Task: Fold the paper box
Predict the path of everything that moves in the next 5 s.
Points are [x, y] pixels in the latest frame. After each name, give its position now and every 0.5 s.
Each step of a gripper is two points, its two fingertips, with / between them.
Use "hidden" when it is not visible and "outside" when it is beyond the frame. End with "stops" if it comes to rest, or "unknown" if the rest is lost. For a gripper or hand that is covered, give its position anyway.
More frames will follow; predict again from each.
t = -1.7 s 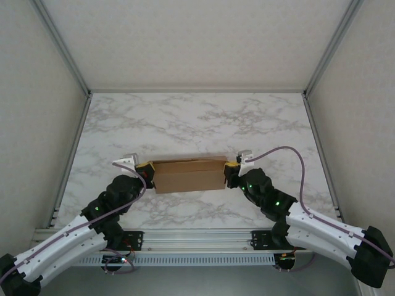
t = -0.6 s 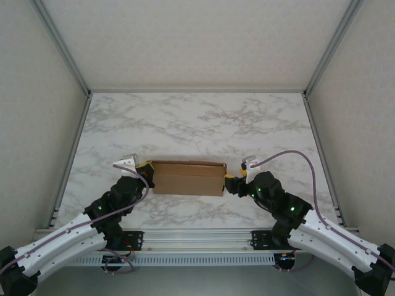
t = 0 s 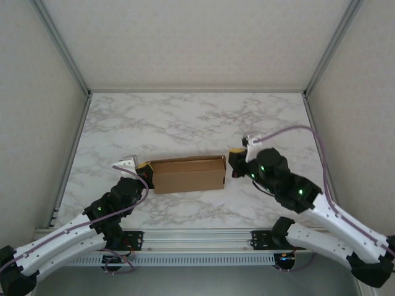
robot's left gripper: [148, 163]/[148, 163] [148, 164]/[148, 164] [148, 164]/[148, 164] [147, 165]/[148, 164] [141, 168]/[149, 167] [138, 166]/[142, 165] [144, 157]/[154, 155] [148, 152]/[154, 150] [153, 154]/[156, 153] [152, 160]/[153, 159] [147, 159]/[154, 156]
robot's right gripper: [229, 152]/[229, 152] [216, 140]/[216, 140] [220, 155]/[220, 155] [219, 159]/[219, 159] [220, 162]/[220, 162] [220, 162]/[221, 162] [220, 162]/[221, 162] [219, 162]/[220, 162] [218, 161]/[219, 161] [218, 162]/[219, 162] [216, 163]/[225, 162]

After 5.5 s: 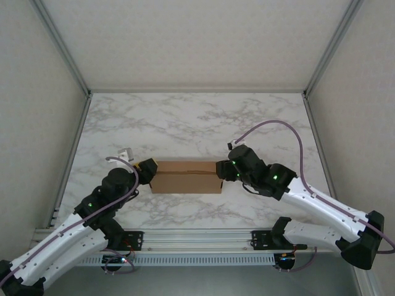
brown cardboard box: [186, 177] [187, 177] [188, 176] [187, 175] [187, 175] [189, 172] [188, 171] [189, 172] [192, 173] [194, 175] [197, 178]
robot's left gripper: [143, 161]/[153, 158] [148, 168]/[154, 165] [149, 167]/[154, 165] [148, 166]/[153, 164] [146, 169]/[154, 164] [147, 166]/[156, 162] [145, 153]/[157, 151] [145, 152]/[154, 150] [153, 159]/[158, 156] [156, 165]/[160, 162] [157, 172]/[160, 170]
robot's right gripper: [219, 165]/[231, 164] [220, 169]/[233, 168] [220, 167]/[231, 168] [221, 165]/[223, 165] [220, 165]/[225, 166] [220, 168]/[229, 168] [218, 167]/[230, 167] [219, 165]/[229, 166] [223, 167]/[230, 169] [224, 160]/[232, 162] [228, 167]/[235, 168]

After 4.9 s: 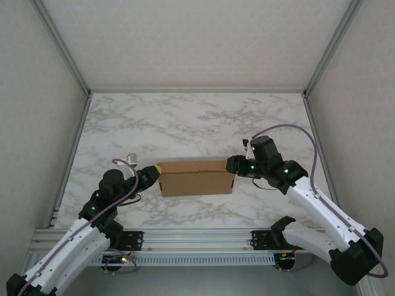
brown cardboard box: [196, 178] [197, 179] [199, 180] [200, 179] [201, 178] [200, 175] [200, 174] [201, 177] [202, 182] [203, 185] [204, 188]
robot's left gripper: [156, 170]/[160, 168] [158, 174]/[160, 172] [159, 173]/[160, 172] [160, 173]/[162, 172] [162, 172]/[164, 170] [161, 164]/[164, 163] [161, 160]/[163, 160] [163, 170]/[166, 169] [163, 179]/[165, 178] [163, 182]/[165, 182] [167, 196]/[169, 196]
robot's right gripper: [227, 165]/[234, 166] [229, 169]/[237, 170] [230, 166]/[239, 167] [232, 172]/[242, 174] [234, 170]/[239, 171] [232, 164]/[237, 164] [232, 161]/[238, 161] [234, 172]/[240, 172] [235, 183]/[241, 183] [235, 186]/[241, 186] [239, 201]/[245, 200]

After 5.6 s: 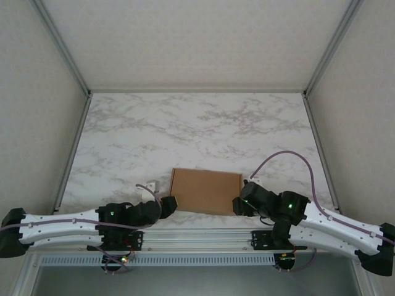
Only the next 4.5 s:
brown cardboard box: [206, 192] [202, 181] [199, 170] [196, 159] stops
robot's left gripper: [165, 199]/[175, 198] [168, 186]/[177, 183] [166, 168]/[172, 165] [157, 153]/[171, 146] [110, 134]/[133, 127] [95, 154]/[115, 143] [104, 145]/[125, 139] stops
robot's right gripper: [236, 204]/[248, 204] [229, 194]/[239, 196] [223, 176]/[232, 178] [215, 154]/[228, 157] [236, 129]/[259, 124] [266, 142]/[289, 144] [264, 147]/[284, 150] [257, 142]/[277, 144] stops

